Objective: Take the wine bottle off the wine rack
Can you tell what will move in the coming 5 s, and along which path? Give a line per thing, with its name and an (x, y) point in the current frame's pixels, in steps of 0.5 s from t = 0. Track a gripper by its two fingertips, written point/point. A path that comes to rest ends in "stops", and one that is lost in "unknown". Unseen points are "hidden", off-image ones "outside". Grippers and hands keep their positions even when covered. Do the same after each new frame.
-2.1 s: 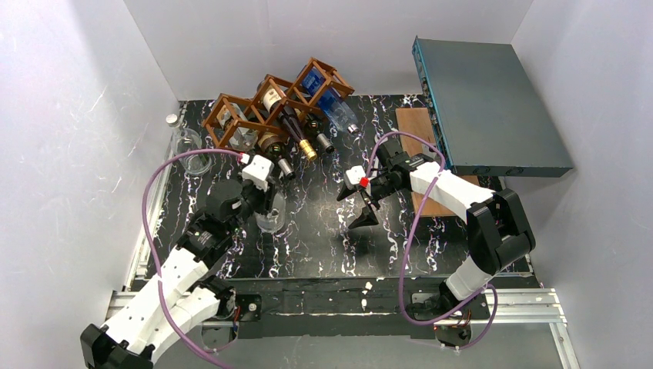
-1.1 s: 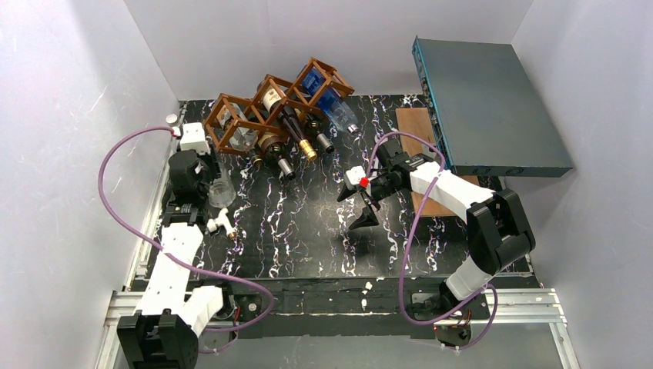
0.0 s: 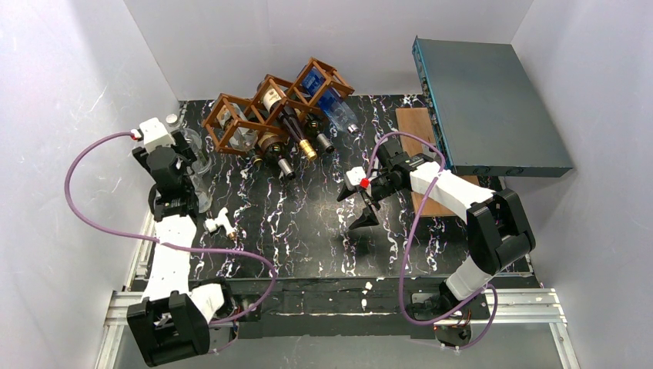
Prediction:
robot's left gripper: (156, 152)/(177, 144) (151, 156)/(182, 141) (181, 169)/(210, 156) (214, 172)/(242, 166) (238, 175)/(264, 170) (242, 168)/(271, 160) (237, 159)/(266, 149) (242, 156)/(267, 146) (240, 155)/(259, 146) stops
robot's right gripper: (349, 228)/(338, 201) (349, 229)/(338, 202) (349, 228)/(338, 202) (350, 228)/(340, 201) (353, 222)/(347, 193) (355, 226)/(352, 197) stops

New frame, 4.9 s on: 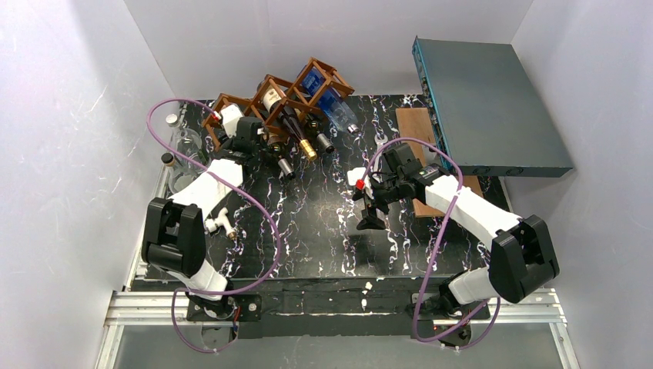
robot's left gripper: (242, 152)/(256, 145) (242, 150)/(256, 143) (246, 149)/(252, 145) (244, 147)/(251, 144) (245, 151)/(252, 148) (248, 154)/(254, 151) (248, 154)/(265, 146) (240, 149)/(261, 139) (239, 150)/(261, 140) (248, 156)/(262, 150) (256, 161)/(261, 158)

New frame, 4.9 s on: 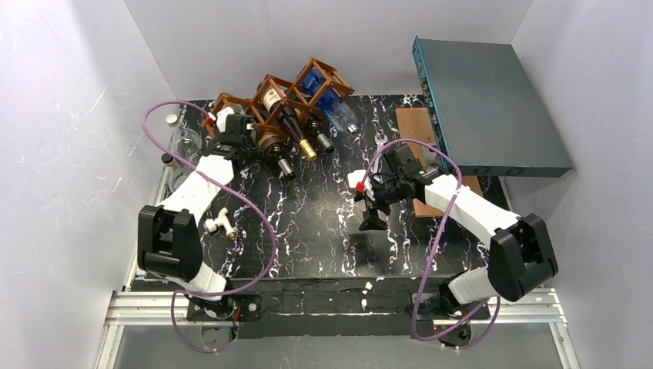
square clear bottle with dark label: (240, 134) (241, 137) (243, 140) (244, 141) (245, 142) (245, 142) (245, 142) (245, 142) (245, 143) (244, 145) (245, 151)
robot's left gripper: (253, 156)/(257, 154) (259, 166)/(264, 163) (259, 168)/(266, 164) (254, 172)/(276, 161) (237, 154)/(263, 140) (240, 160)/(264, 147) (240, 157)/(262, 143) (237, 151)/(256, 133) (241, 155)/(258, 138) (244, 151)/(256, 138) (245, 158)/(257, 146)

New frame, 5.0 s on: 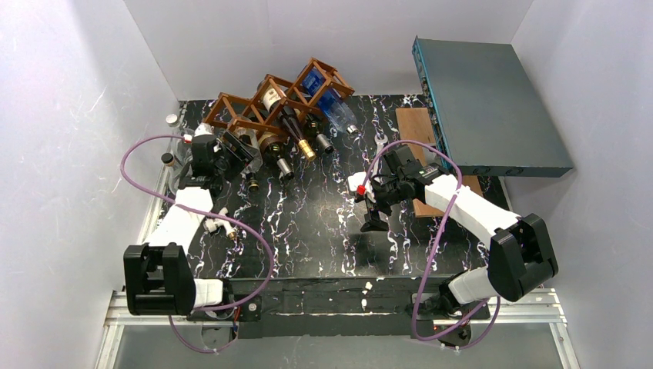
square clear bottle with dark label: (245, 152) (243, 159) (240, 164) (240, 168) (239, 173) (252, 187) (276, 196) (292, 204) (313, 217) (333, 214) (335, 215)
robot's left gripper: (245, 163)/(257, 152) (241, 171)/(255, 161) (236, 176)/(251, 168) (235, 182)/(250, 174) (236, 191)/(251, 184) (251, 200)/(266, 195) (270, 212)/(283, 207) (289, 219)/(302, 214) (312, 228)/(326, 223) (324, 226)/(338, 222) (329, 223)/(343, 218)
robot's right gripper: (361, 231)/(356, 202) (361, 231)/(356, 202) (361, 231)/(356, 203) (362, 231)/(356, 202) (362, 231)/(356, 202) (362, 233)/(356, 205) (366, 240)/(356, 212) (367, 242)/(355, 213) (362, 230)/(349, 200) (347, 229)/(336, 199) (342, 232)/(333, 202)

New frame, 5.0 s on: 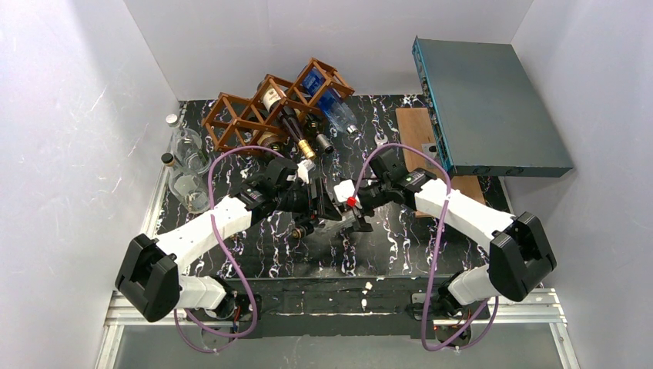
square clear bottle with dark label: (335, 215) (335, 216) (336, 217) (341, 219) (340, 215) (338, 211) (333, 212) (329, 213) (299, 207) (245, 183) (231, 176)
robot's left gripper: (327, 224)/(341, 220) (331, 225)/(344, 219) (327, 225)/(345, 218) (310, 197)/(328, 201) (299, 189)/(318, 205) (314, 180)/(332, 200) (328, 182)/(332, 186) (319, 185)/(324, 190) (289, 180)/(295, 184) (242, 157)/(250, 159) (221, 142)/(228, 143)

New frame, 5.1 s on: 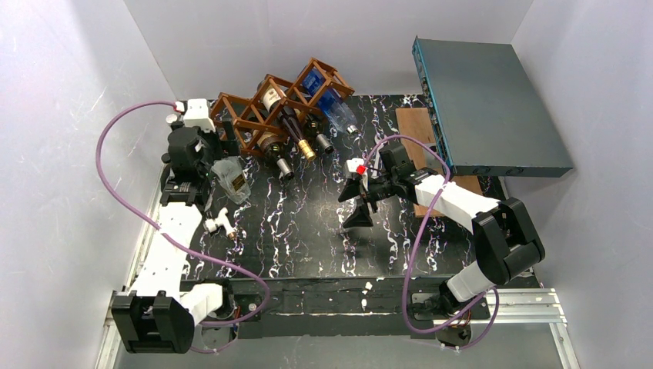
robot's left gripper: (203, 133)/(234, 133) (202, 138)/(235, 136) (238, 154)/(264, 160) (277, 175)/(299, 189) (283, 194)/(308, 204) (280, 193)/(306, 204) (270, 193)/(298, 203) (266, 192)/(295, 200) (268, 192)/(297, 200) (284, 172)/(312, 174) (282, 153)/(312, 152)
robot's right gripper: (343, 225)/(339, 201) (345, 228)/(341, 202) (348, 229)/(342, 204) (348, 228)/(343, 202) (351, 230)/(345, 203) (353, 221)/(351, 194) (357, 212)/(361, 186) (380, 230)/(386, 203) (392, 249)/(393, 221) (375, 247)/(371, 219) (352, 211)/(357, 185)

